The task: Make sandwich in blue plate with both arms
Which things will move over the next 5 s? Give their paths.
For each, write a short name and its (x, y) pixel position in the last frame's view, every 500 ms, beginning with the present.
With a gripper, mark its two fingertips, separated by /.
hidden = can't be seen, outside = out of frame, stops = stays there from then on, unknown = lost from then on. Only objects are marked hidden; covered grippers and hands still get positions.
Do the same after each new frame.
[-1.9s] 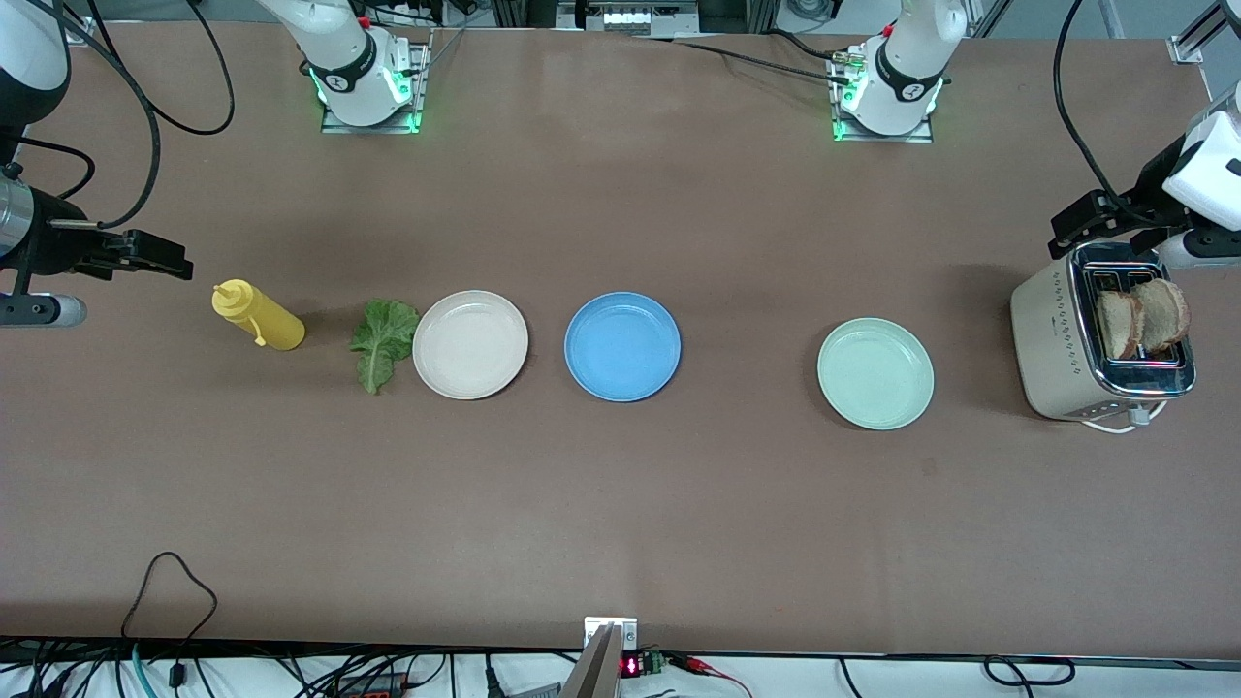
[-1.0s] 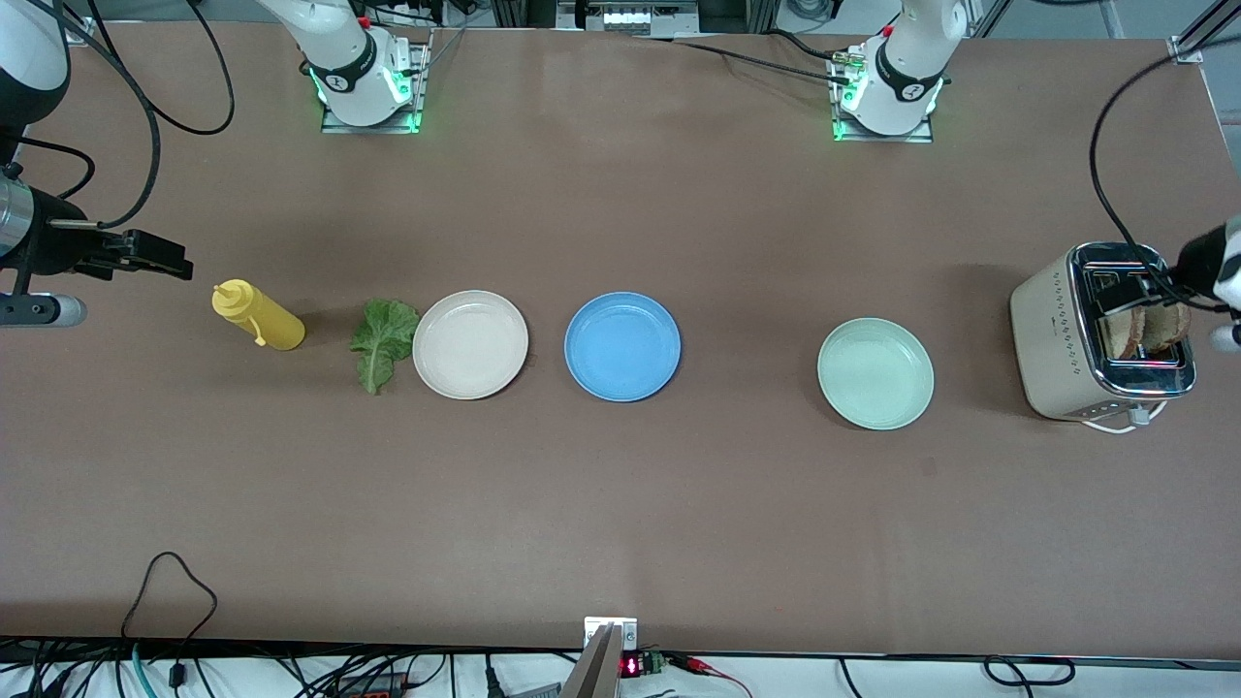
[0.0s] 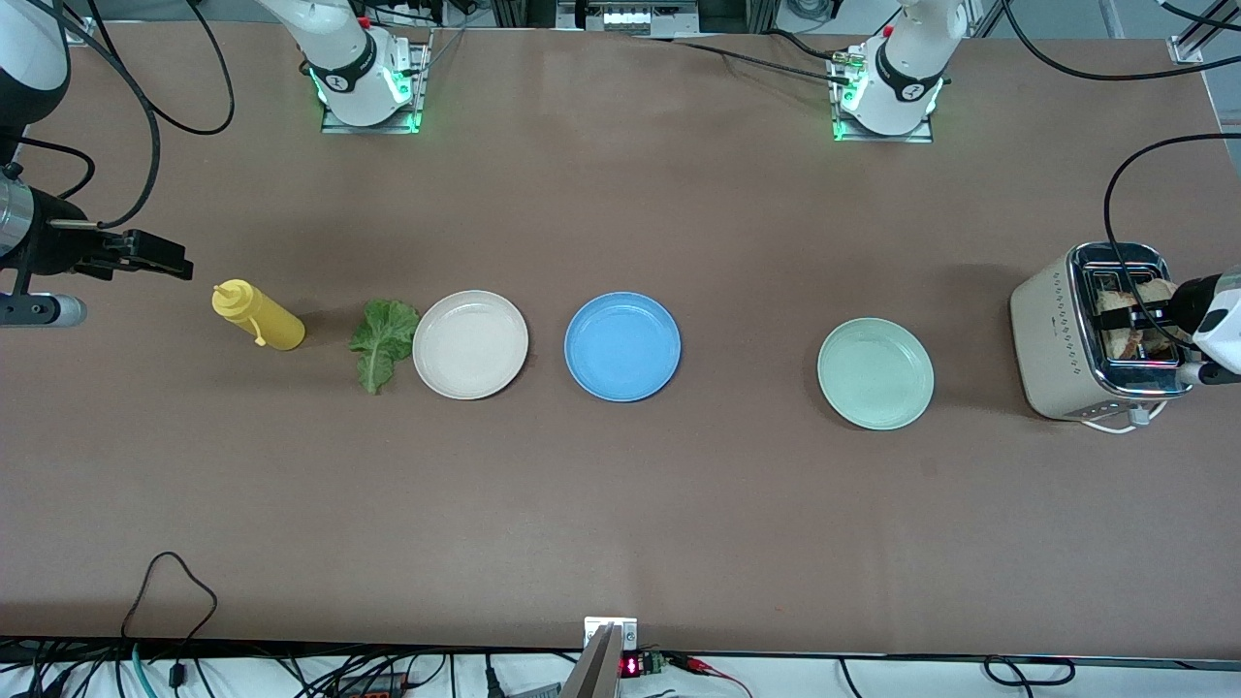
bread slice: (1119, 324) (1121, 317) (1128, 281) (960, 304) (793, 328) (658, 345) (624, 347) (613, 346) (615, 346) stops
green lettuce leaf: (384, 341) (384, 341) (384, 341) (384, 341) (384, 341) (384, 340) (385, 334) (403, 318) (430, 295) (518, 296) (598, 338)
robot's left gripper: (1096, 324)/(1137, 319) (1117, 316)/(1122, 316) (1156, 271)/(1162, 272) (940, 281)/(946, 283) (742, 310)/(747, 312) (659, 344)/(663, 344) (615, 341)/(619, 342) (616, 335)/(621, 335) (620, 338)/(634, 338) (628, 352)/(669, 351) (745, 359)/(794, 359)
robot's right gripper: (113, 272)/(186, 272) (114, 273)/(187, 273) (156, 286)/(227, 282) (231, 319)/(296, 312) (305, 341)/(359, 341) (338, 349)/(388, 351) (351, 358)/(381, 360) (357, 356)/(359, 356) (360, 318)/(363, 318) (481, 316)/(483, 317) (579, 345)/(580, 347)

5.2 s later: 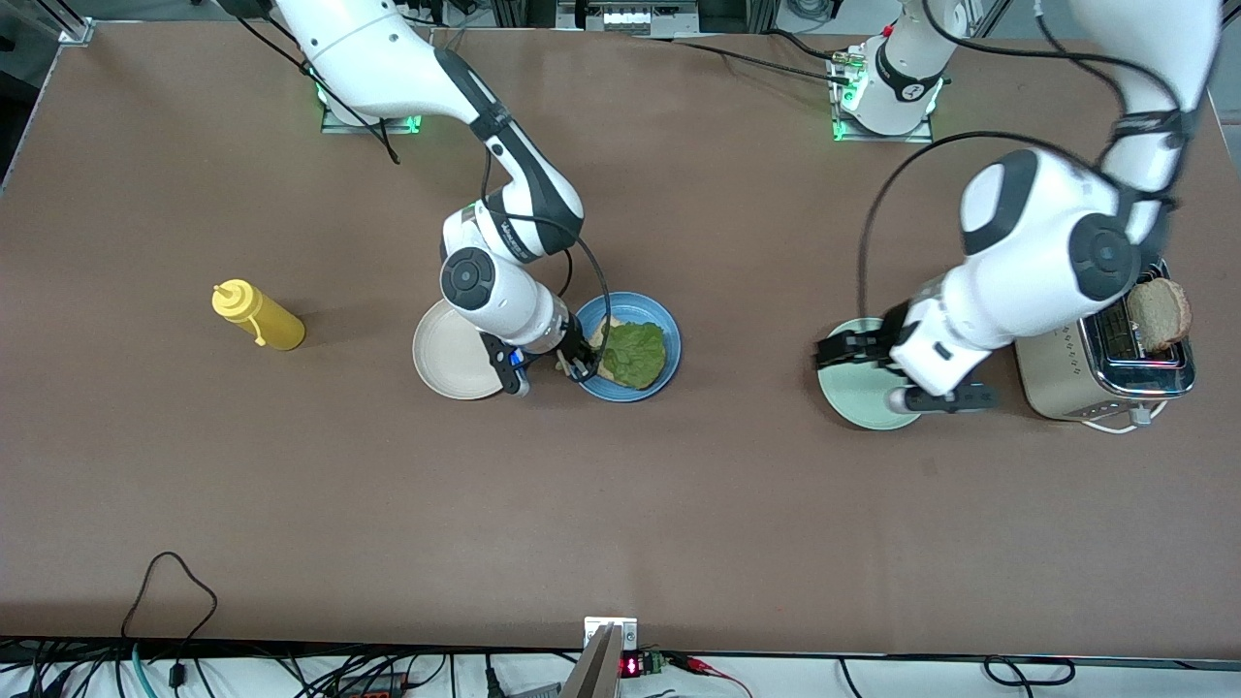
robot's left gripper: (814, 362)/(868, 362) (961, 353)/(1034, 347) (1026, 342)/(1101, 338) (1037, 288)/(1113, 283) (1033, 277)/(1110, 274) stops
robot's right gripper: (591, 357)/(594, 361) (583, 341)/(604, 374) (439, 319)/(484, 350) (340, 310)/(400, 320) (280, 308)/(340, 304) (237, 294)/(293, 278) (174, 262)/(223, 226) (152, 286)/(189, 237) (182, 304)/(208, 257) (218, 310)/(244, 266) (219, 339)/(245, 294)

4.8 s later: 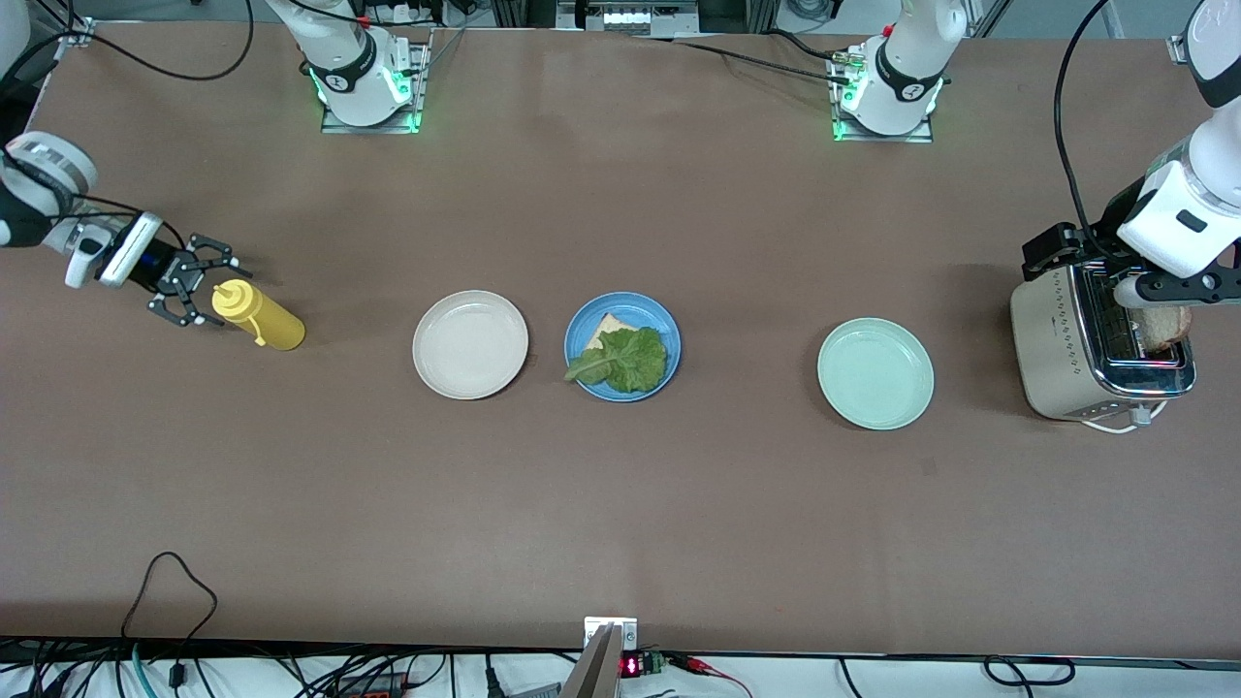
yellow mustard bottle: (260, 314) (265, 318) (273, 320) (273, 322) (270, 331) (268, 341) (252, 341) (256, 335) (368, 312) (452, 298) (493, 297)
robot's left gripper: (1027, 274)/(1102, 270) (1028, 274)/(1103, 271) (1028, 274)/(1103, 271) (1028, 274)/(1103, 271) (1028, 274)/(1103, 271) (1028, 274)/(1103, 271) (1030, 275)/(1105, 271) (1084, 301)/(1155, 294) (1139, 323)/(1204, 326) (1164, 325)/(1223, 336) (1152, 319)/(1202, 328)
robot's right gripper: (224, 322)/(250, 278) (231, 362)/(256, 317) (263, 357)/(283, 312) (275, 349)/(294, 304) (288, 362)/(307, 316) (292, 371)/(306, 340) (257, 383)/(273, 348) (253, 360)/(276, 322) (331, 332)/(359, 298) (426, 305)/(450, 275) (491, 306)/(505, 278)

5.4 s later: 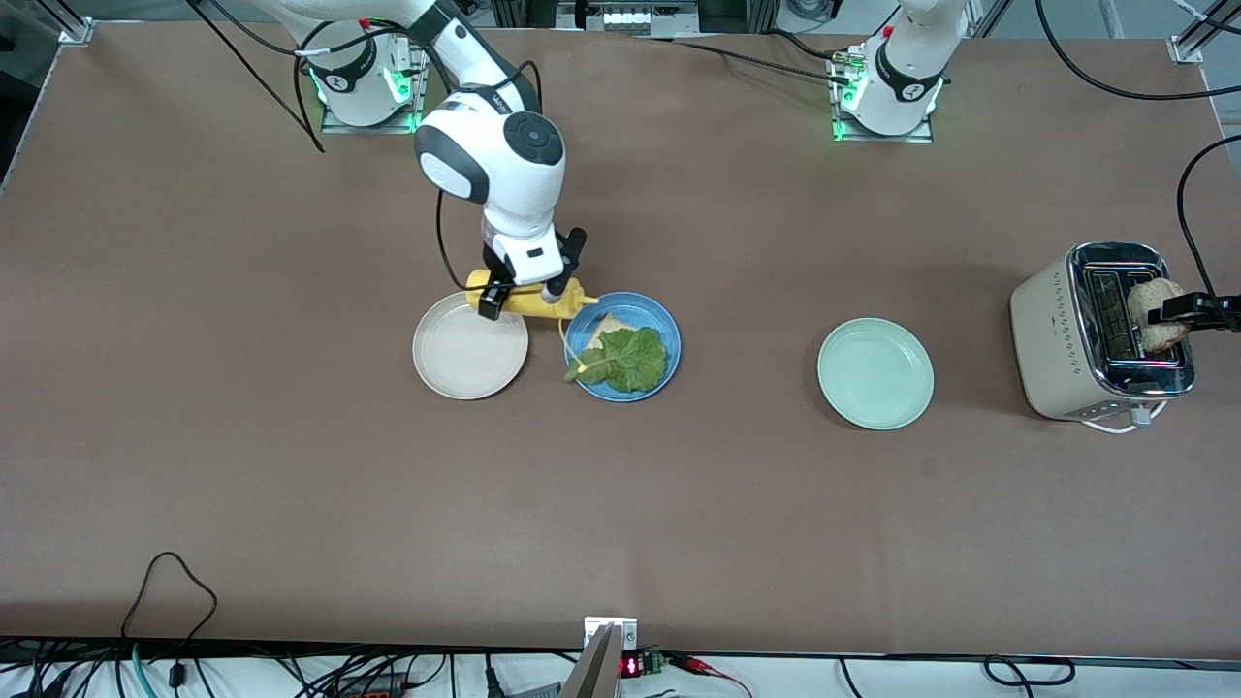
bread slice: (1156, 314) (1156, 314) (1155, 317) (1067, 295) (915, 295) (739, 318) (631, 332) (613, 336) stops
yellow mustard bottle: (527, 297) (423, 309) (317, 310) (253, 305) (237, 311) (260, 320) (271, 325) stops
robot's left gripper: (1151, 318)/(1185, 324) (1153, 319)/(1172, 322) (1176, 320)/(1182, 321) (1183, 272)/(1190, 275) (931, 293)/(936, 296) (712, 323)/(717, 325) (629, 330)/(633, 331) (626, 338)/(630, 339) (631, 348)/(651, 351) (645, 361)/(685, 371) (770, 371)/(821, 389)
robot's right gripper: (489, 319)/(504, 291) (404, 343)/(425, 309) (284, 341)/(300, 301) (228, 337)/(237, 298) (262, 347)/(270, 313) (292, 349)/(299, 316) (285, 360)/(296, 312) (245, 361)/(261, 314) (167, 370)/(189, 319) (86, 349)/(122, 291) (101, 294)/(160, 245)

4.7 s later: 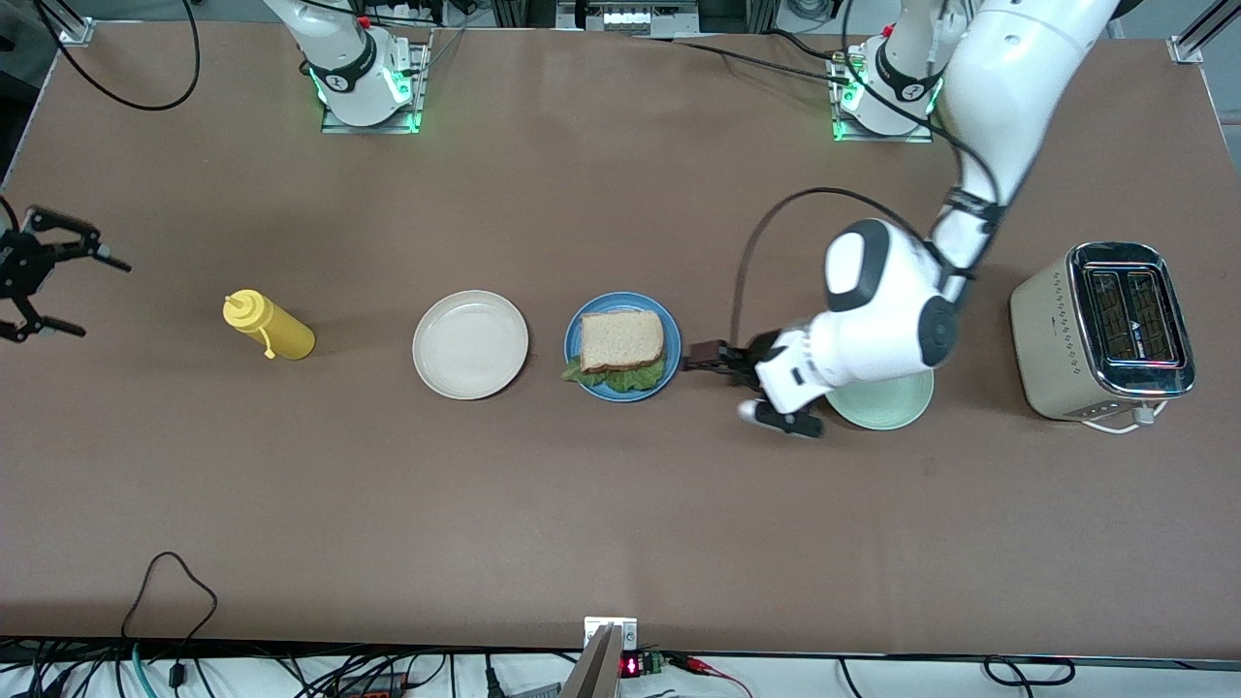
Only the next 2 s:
robot's left gripper: (683, 365)/(727, 379) (827, 377)/(884, 396) (1047, 345)/(1118, 347) (1038, 268)/(1110, 268) (1034, 239)/(1105, 239)
robot's right gripper: (86, 330)/(128, 272) (101, 279)/(169, 241) (111, 257)/(189, 241) (108, 261)/(187, 246) (87, 264)/(170, 249)

